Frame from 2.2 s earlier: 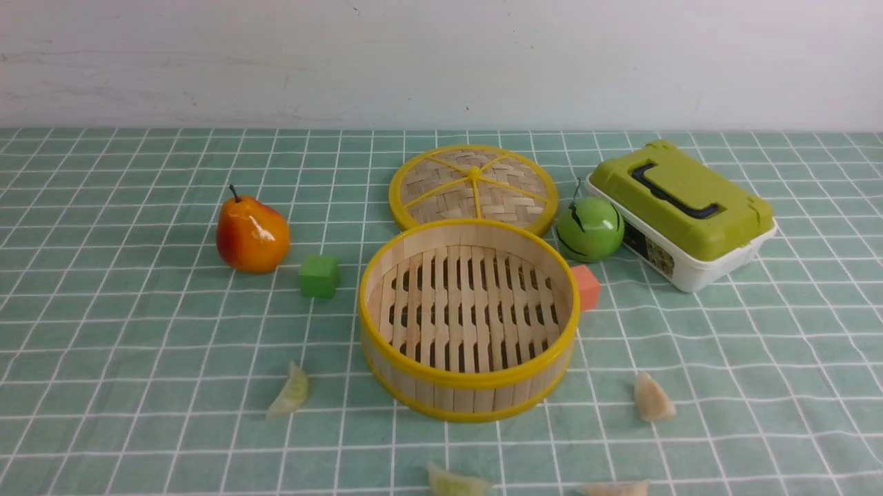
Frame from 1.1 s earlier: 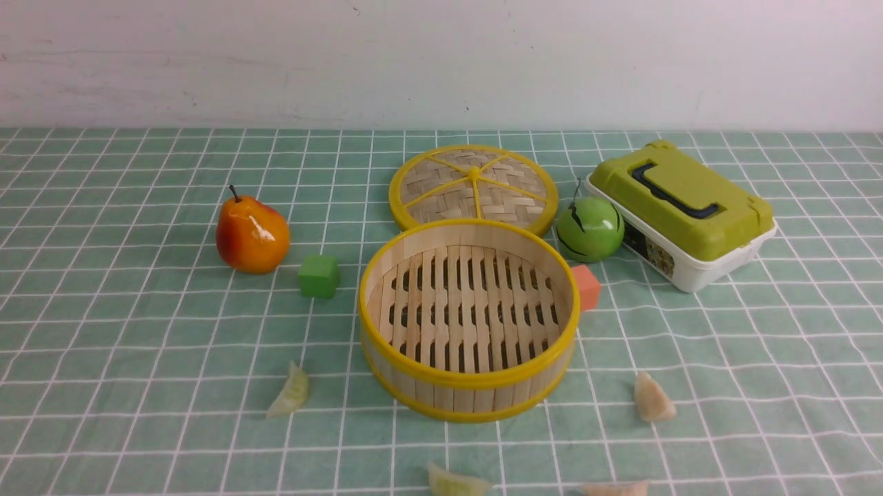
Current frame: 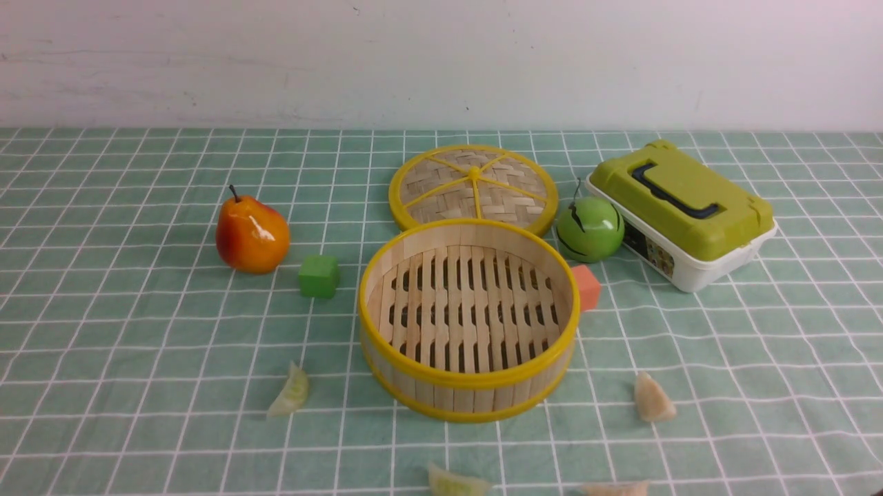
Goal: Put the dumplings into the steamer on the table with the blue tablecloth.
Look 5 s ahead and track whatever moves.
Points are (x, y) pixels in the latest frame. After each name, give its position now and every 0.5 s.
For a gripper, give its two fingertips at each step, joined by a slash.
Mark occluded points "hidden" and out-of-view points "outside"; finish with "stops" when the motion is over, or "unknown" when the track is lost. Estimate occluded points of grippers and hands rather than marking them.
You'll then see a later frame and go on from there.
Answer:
pale green dumpling: (290, 393) (290, 393) (290, 393) (290, 393) (290, 393) (304, 361) (463, 292) (508, 285) (516, 294) stops
robot's left gripper: outside outside outside (193, 381)/(215, 384) (274, 376)/(328, 385) (295, 385)/(315, 389) (494, 245)/(515, 247) (519, 290)/(545, 292) (485, 185)/(548, 197) (407, 464)/outside (469, 464)/outside
robot's right gripper: outside outside (770, 314)/(770, 314) (764, 483)/(764, 482) (772, 492)/(773, 490) (766, 484)/(768, 481) outside/(791, 495) outside outside outside outside

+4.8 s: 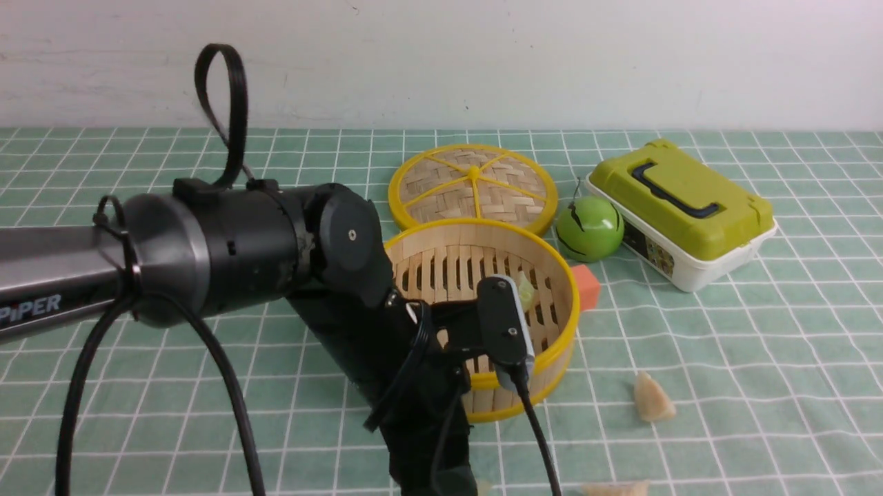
pale green dumpling: (455, 484) (455, 484) (453, 415) (421, 251) (413, 287) stops
cream dumpling: (653, 400) (653, 400) (653, 400) (653, 400) (653, 400) (653, 400) (655, 401) (651, 366) (578, 301) (480, 285) (479, 289)
robot's left gripper: (461, 445)/outside (466, 472)/outside (480, 417)/(490, 438) (432, 256)/(451, 258) (407, 286)/(440, 290) (301, 169)/(340, 177) (192, 315)/(192, 315) (139, 364)/(139, 364) (79, 430)/(79, 430) outside outside
robot's right gripper: outside outside outside (874, 455)/(882, 446) (770, 359)/(779, 352) (641, 372)/(680, 352) (636, 403)/(689, 384) (637, 412)/(662, 404) (533, 264)/(558, 253) (462, 300)/(486, 293) (480, 267)/(534, 237)

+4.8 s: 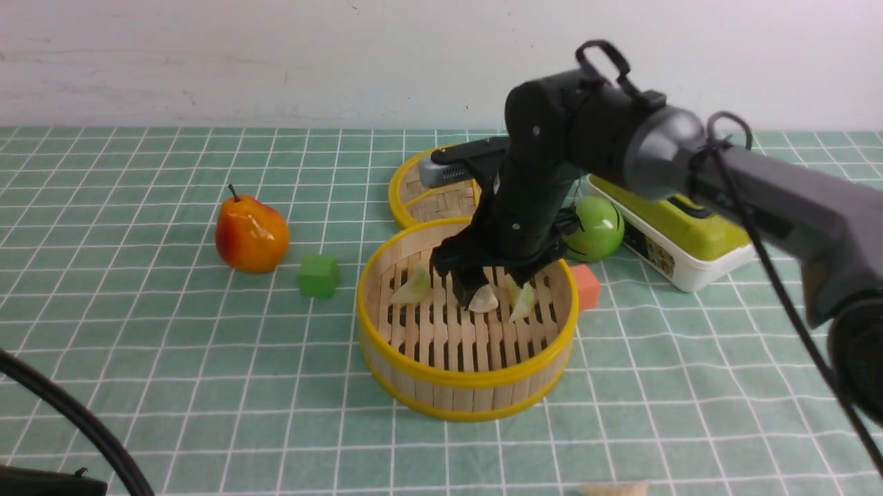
cream dumpling: (615, 490) (615, 490) (615, 490) (591, 444) (497, 316) (459, 336) stops
robot's right gripper: (462, 295)/(514, 277) (596, 416)/(623, 368) outside/(607, 470) (603, 481)/(604, 459) (464, 306)/(478, 294) (426, 342)/(450, 323) (497, 247)/(515, 230) (644, 286)/(644, 286) (843, 259)/(844, 258) (876, 310)/(877, 309) outside

